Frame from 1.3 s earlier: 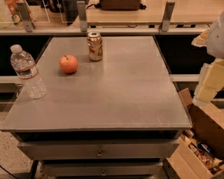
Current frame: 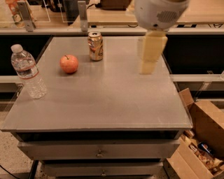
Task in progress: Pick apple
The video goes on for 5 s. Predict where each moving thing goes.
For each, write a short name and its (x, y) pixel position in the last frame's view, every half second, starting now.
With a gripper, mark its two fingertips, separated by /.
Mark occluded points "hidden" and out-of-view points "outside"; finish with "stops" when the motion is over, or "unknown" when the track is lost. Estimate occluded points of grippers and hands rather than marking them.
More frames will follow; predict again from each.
robot gripper with yellow fingers: (146, 73)/(128, 12) (113, 71)/(95, 14) (93, 74)/(75, 20) (83, 77)/(66, 25) (85, 75)/(67, 28) (90, 71)/(69, 30) (92, 71)/(69, 34) (89, 72)/(64, 37) (85, 74)/(59, 40) (81, 76)/(56, 42) (74, 74)/(56, 49)

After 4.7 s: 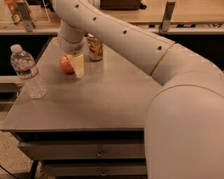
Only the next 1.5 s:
red apple: (69, 64) (67, 63) (66, 62) (66, 60)
robot gripper with yellow fingers: (80, 76)/(55, 42) (72, 73)/(56, 53) (69, 71)/(56, 55) (68, 69)/(55, 52)

